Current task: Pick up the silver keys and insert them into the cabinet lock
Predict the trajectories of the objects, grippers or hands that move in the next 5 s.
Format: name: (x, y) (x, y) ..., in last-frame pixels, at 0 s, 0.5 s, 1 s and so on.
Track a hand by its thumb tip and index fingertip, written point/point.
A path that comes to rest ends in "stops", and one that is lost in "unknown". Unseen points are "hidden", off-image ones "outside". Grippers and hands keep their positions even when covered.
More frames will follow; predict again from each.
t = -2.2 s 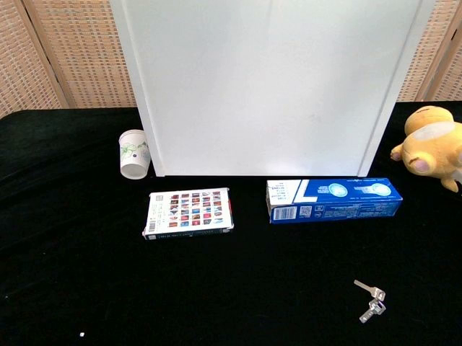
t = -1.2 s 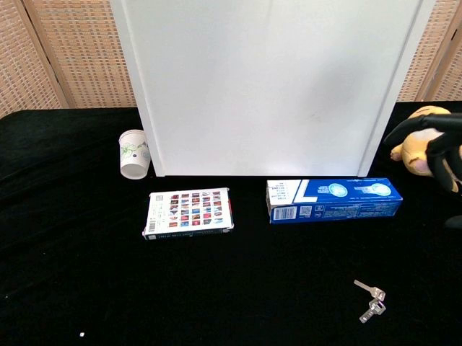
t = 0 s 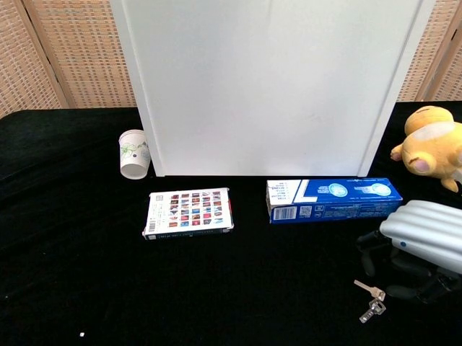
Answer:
silver keys: (373, 300) (373, 300) (373, 300) (373, 300) (373, 300) (373, 300) (373, 284) (386, 223) (406, 119) (392, 30) (348, 1)
right robot hand: (388, 291)/(371, 274) (390, 305)/(374, 291) (388, 302)/(375, 292) (387, 300)/(378, 295) (385, 298)/(380, 296) (383, 294)/(378, 292) (381, 278)/(377, 274) (396, 215)/(391, 210) (416, 104)/(410, 100) (415, 30)/(409, 26) outside

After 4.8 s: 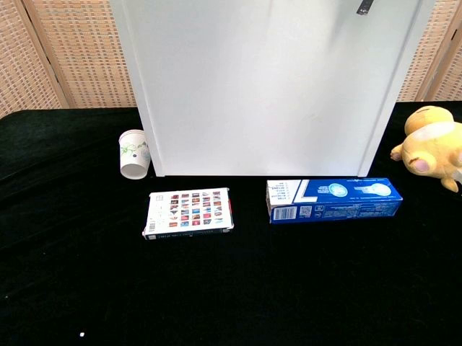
silver keys: (370, 1) (314, 1) (288, 2) (276, 2) (282, 5) (277, 5) (277, 4) (276, 15) (273, 17) stops

